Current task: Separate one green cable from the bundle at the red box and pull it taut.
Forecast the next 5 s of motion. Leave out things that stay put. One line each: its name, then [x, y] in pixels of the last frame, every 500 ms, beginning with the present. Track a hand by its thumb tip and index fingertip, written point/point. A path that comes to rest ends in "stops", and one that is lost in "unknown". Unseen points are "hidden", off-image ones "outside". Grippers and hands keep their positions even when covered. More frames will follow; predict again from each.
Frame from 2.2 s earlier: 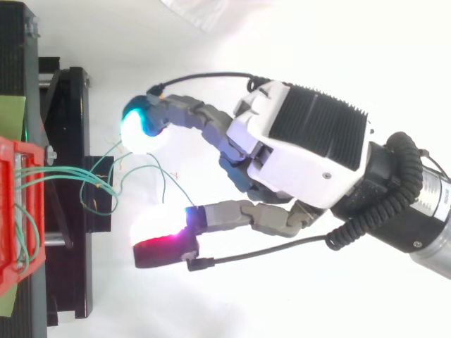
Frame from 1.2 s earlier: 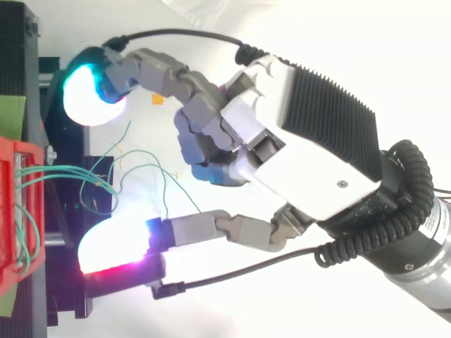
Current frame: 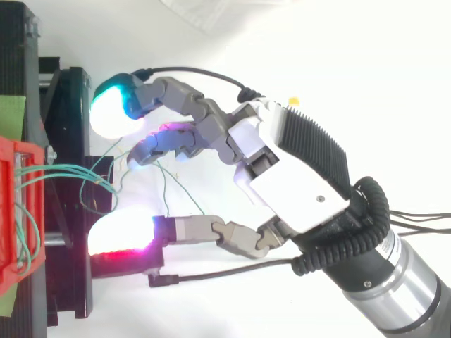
robot hand: [97, 235]/[106, 127] [99, 266]/[110, 154] [84, 269]/[99, 156] [88, 263]/[107, 155] [88, 257]/[111, 154] [83, 252]/[109, 152] [73, 249]/[104, 153] [74, 248]/[105, 156] [78, 247]/[109, 159] [75, 244]/[107, 159] [65, 239]/[104, 158]

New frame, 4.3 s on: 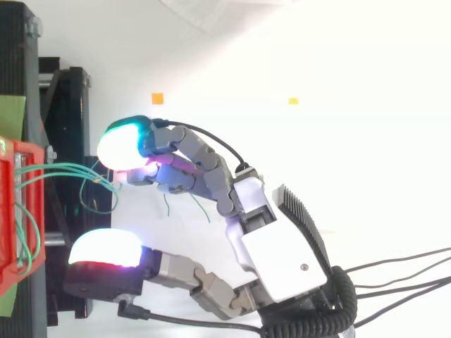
green cable bundle: [102, 176] [102, 176] [102, 176] [102, 176] [102, 176] [101, 177] [94, 182] [97, 183] [97, 188] [97, 193] [95, 201]
robot hand: [79, 246]/[109, 159] [69, 241]/[105, 159] [58, 236]/[101, 158] [52, 231]/[99, 158] [54, 229]/[102, 161] [34, 239]/[89, 155] [39, 252]/[94, 164] [44, 251]/[93, 166] [43, 260]/[86, 171] [43, 270]/[79, 176] [45, 281]/[75, 185]

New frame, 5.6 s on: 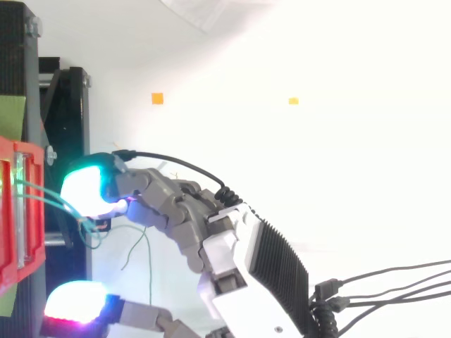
green cable bundle: [88, 218] [93, 192] [86, 237] [85, 236] [89, 197] [90, 180] [91, 185] [97, 193] [103, 202] [103, 196] [94, 201]
robot hand: [54, 298]/[72, 204] [70, 281]/[89, 194] [52, 327]/[73, 237] [68, 337]/[91, 255] [81, 293]/[102, 205] [65, 270]/[89, 179] [53, 268]/[82, 187] [67, 265]/[100, 197] [84, 263]/[121, 202] [90, 267]/[131, 199] [63, 313]/[103, 219]

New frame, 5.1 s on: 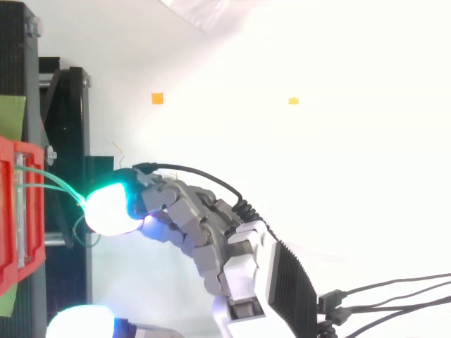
green cable bundle: [92, 203] [87, 192] [97, 187] [96, 186] [91, 176] [91, 186] [94, 199] [98, 212] [98, 220] [94, 221] [94, 223]
robot hand: [56, 325]/[96, 224] [56, 326]/[80, 224] [80, 278]/[98, 185] [57, 256]/[73, 161] [34, 270]/[55, 181] [51, 277]/[74, 203] [63, 274]/[83, 215] [75, 270]/[93, 228] [80, 264]/[100, 239] [78, 257]/[103, 247] [85, 255]/[105, 251]

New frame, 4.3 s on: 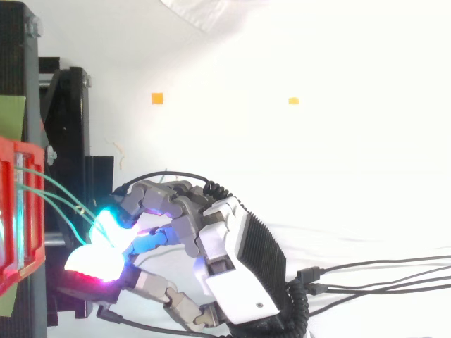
green cable bundle: [94, 220] [94, 222] [94, 224] [93, 226] [94, 220] [94, 221] [93, 222] [94, 225] [103, 201] [103, 206] [104, 210]
robot hand: [75, 257]/[102, 245] [82, 256]/[104, 250] [89, 255]/[106, 254] [88, 257]/[107, 258] [74, 272]/[108, 261] [79, 293]/[112, 264] [111, 268]/[113, 266] [103, 250]/[114, 265] [88, 273]/[121, 267] [116, 250]/[132, 263] [145, 227]/[142, 258]

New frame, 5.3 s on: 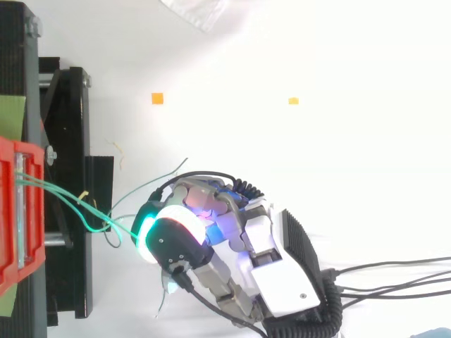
green cable bundle: [104, 213] [103, 213] [101, 212] [101, 210] [100, 207] [99, 205] [99, 204] [98, 201] [94, 184] [97, 177] [97, 178]
robot hand: [163, 213]/[149, 255] [127, 252]/[132, 250] [106, 269]/[121, 247] [108, 254]/[120, 247] [111, 240]/[118, 245] [112, 233]/[115, 242] [113, 236]/[115, 242] [113, 247]/[118, 243] [108, 265]/[120, 241] [113, 270]/[126, 215] [114, 246]/[115, 166]

